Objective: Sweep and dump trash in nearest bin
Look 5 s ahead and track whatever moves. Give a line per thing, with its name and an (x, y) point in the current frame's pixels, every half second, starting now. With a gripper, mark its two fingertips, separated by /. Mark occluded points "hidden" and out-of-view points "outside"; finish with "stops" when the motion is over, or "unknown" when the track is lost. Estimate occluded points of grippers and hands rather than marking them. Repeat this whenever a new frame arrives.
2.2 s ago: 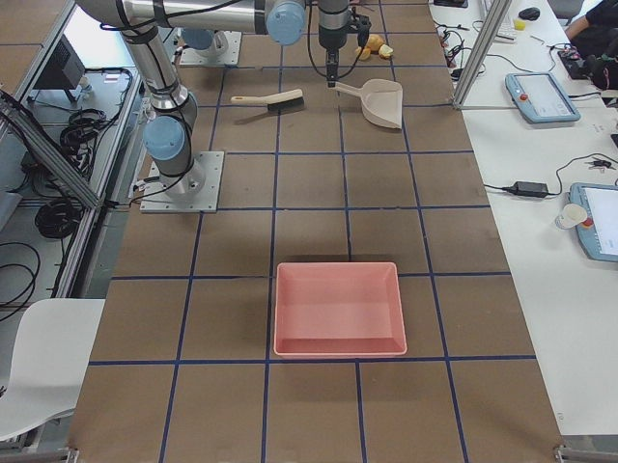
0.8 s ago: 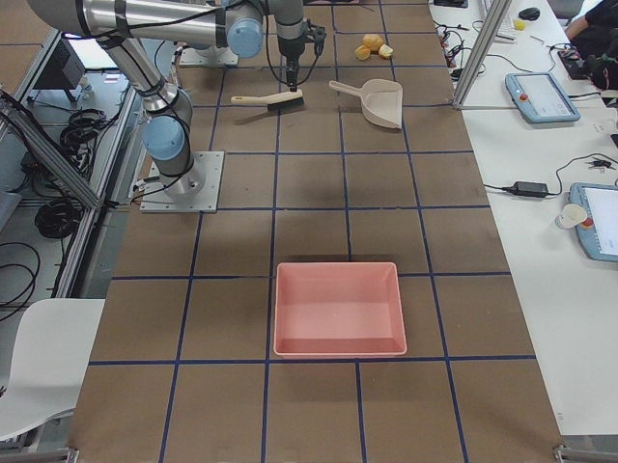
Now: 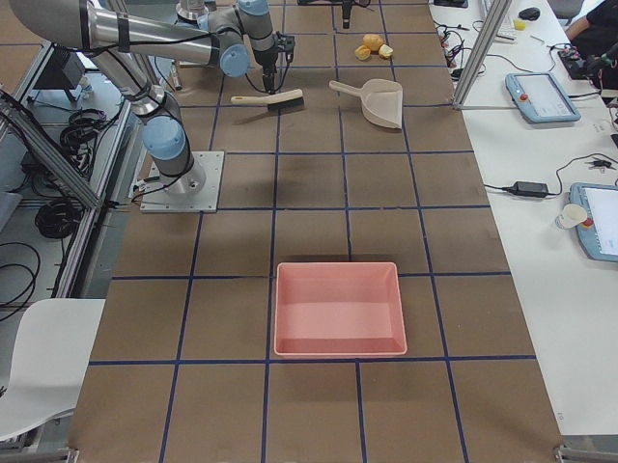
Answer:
beige hand brush with black bristles: (271, 99) (271, 99) (271, 99) (271, 99) (271, 99) (271, 99) (271, 99) (271, 99) (271, 99) (277, 95) (288, 85)
beige dustpan: (377, 101) (377, 101) (377, 101) (377, 101) (377, 101) (377, 101) (377, 101) (382, 92) (388, 83) (390, 64) (389, 36)
robot's left gripper: (347, 19)/(345, 31) (351, 51)/(347, 63) (347, 68)/(343, 80) (342, 81)/(338, 94) (341, 81)/(337, 95) (340, 85)/(336, 98) (340, 87)/(337, 98) (341, 90)/(340, 95) (346, 83)/(345, 88) (356, 53)/(355, 58) (354, 19)/(352, 23)
robot's right gripper: (274, 75)/(273, 94) (262, 81)/(262, 100) (259, 84)/(260, 103) (257, 86)/(259, 103) (253, 91)/(256, 107) (250, 97)/(252, 114) (255, 92)/(257, 109) (255, 94)/(257, 111) (255, 97)/(256, 112) (257, 102)/(258, 107) (265, 93)/(266, 98)

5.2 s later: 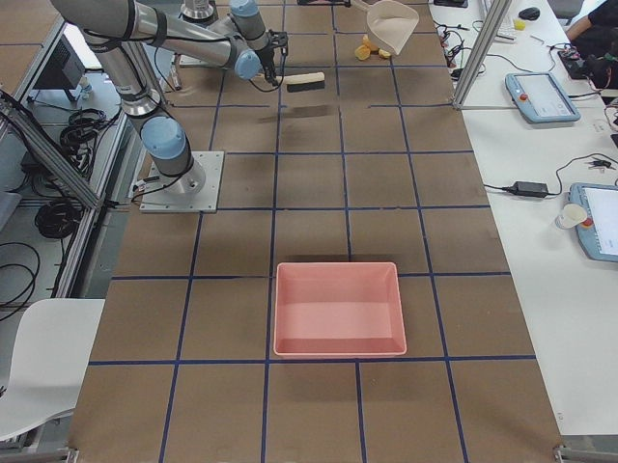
beige hand brush with black bristles: (293, 81) (321, 66) (347, 53) (357, 53) (367, 53) (367, 49) (360, 44) (353, 36) (347, 21) (358, 30) (368, 39)
beige dustpan: (388, 24) (375, 14) (363, 5) (363, 14) (362, 22) (362, 25) stops
orange bread roll: (373, 41) (373, 41) (373, 41) (373, 41) (373, 41) (372, 39) (371, 35) stops
small yellow food piece: (362, 52) (362, 52) (362, 52) (362, 52) (362, 52) hidden hidden hidden (351, 35) stops
robot's left gripper: (351, 7)/(347, 11) outside outside outside outside outside outside stops
robot's right gripper: (275, 81)/(276, 86) (299, 65)/(300, 69) (334, 51)/(335, 56) (350, 53)/(350, 57) (356, 52)/(356, 56) (356, 55)/(356, 59) (349, 50)/(350, 54) (339, 36)/(340, 40) (332, 20)/(332, 25) (330, 17)/(331, 21) (356, 35)/(357, 38)

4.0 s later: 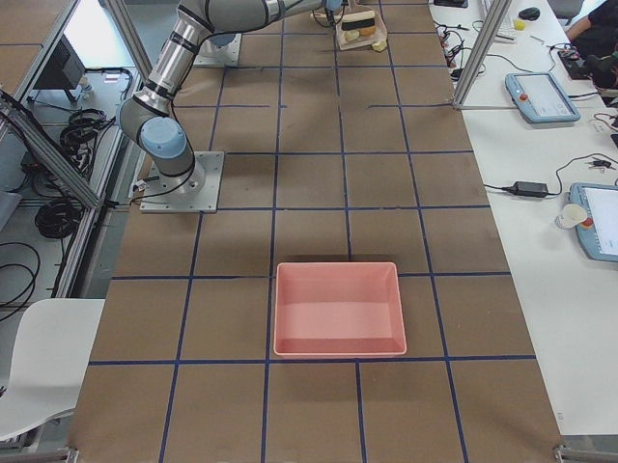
beige hand brush with black bristles: (347, 20) (357, 30) (368, 39) (378, 48) (373, 45) (366, 42) (352, 28) (365, 21) (370, 24) (357, 47) (338, 65)
beige dustpan: (361, 27) (362, 28) (364, 28) (365, 29) (365, 29) (365, 29) (365, 30) (365, 30) (367, 29) (373, 21) (377, 16)
orange bread roll: (366, 29) (367, 30) (369, 31) (370, 32) (369, 32) (368, 32) (364, 30) (363, 30) (364, 27) (368, 19) (371, 14)
small yellow food piece: (351, 35) (352, 35) (353, 36) (353, 37) hidden hidden hidden hidden (352, 31) (357, 24) (360, 19)
pale yellow bread chunk: (380, 44) hidden hidden hidden hidden (375, 36) (372, 33) (373, 36) (375, 35) (381, 27) (384, 22)
robot's right gripper: (332, 21)/(333, 25) (330, 17)/(331, 21) (355, 34)/(357, 38) (363, 50)/(364, 54) (358, 49)/(359, 53) (351, 44)/(352, 48) (337, 33)/(339, 35) (336, 23)/(339, 25) (366, 27)/(369, 30) (356, 53)/(357, 57) (319, 58)/(318, 62)

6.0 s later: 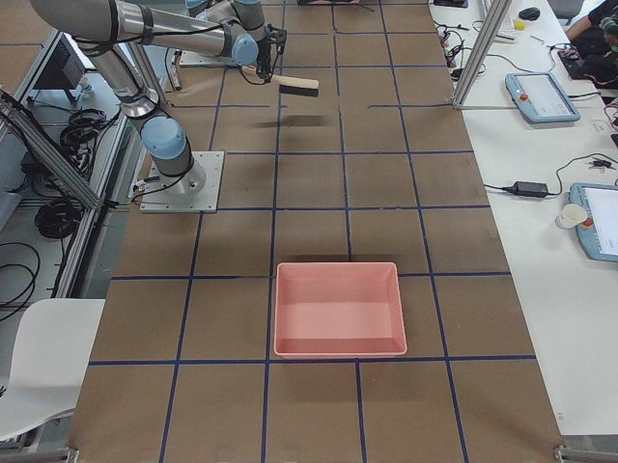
beige hand brush with black bristles: (285, 83) (279, 88) (273, 93) (273, 95) (274, 97) (274, 99) stops
robot's right gripper: (269, 78)/(268, 83) (261, 81)/(261, 86) (258, 89)/(258, 93) (257, 91)/(257, 96) (259, 92)/(259, 96) (259, 93)/(259, 99) (262, 85)/(261, 101) (274, 71)/(273, 87) (290, 61)/(287, 78) (309, 43)/(303, 60) (333, 51)/(329, 67)

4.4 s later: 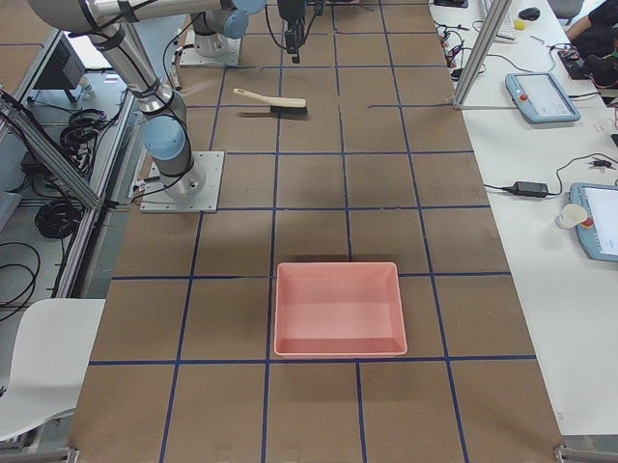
beige dustpan: hidden hidden hidden (385, 29) (384, 49) (383, 67) (381, 86) (380, 97) stops
robot's left gripper: outside outside outside (347, 13)/(345, 17) (348, 37)/(346, 41) (347, 66)/(346, 70) (346, 82)/(345, 87) (342, 88)/(341, 93) (341, 85)/(341, 92) (342, 51)/(343, 65) (332, 3)/(333, 15)
robot's right gripper: (302, 45)/(297, 63) (330, 47)/(326, 63) (338, 56)/(334, 73) stops

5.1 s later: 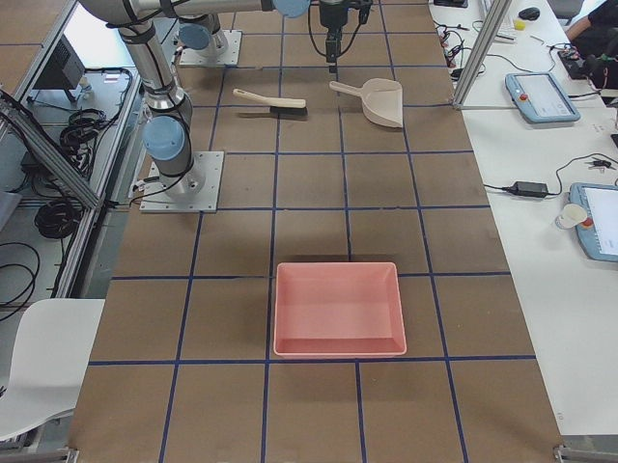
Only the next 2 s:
robot's left gripper: outside/(331, 9) outside stops
robot's right gripper: (338, 55)/(334, 72) (337, 54)/(334, 71) (338, 55)/(335, 72) (342, 59)/(340, 77) (345, 60)/(344, 80)

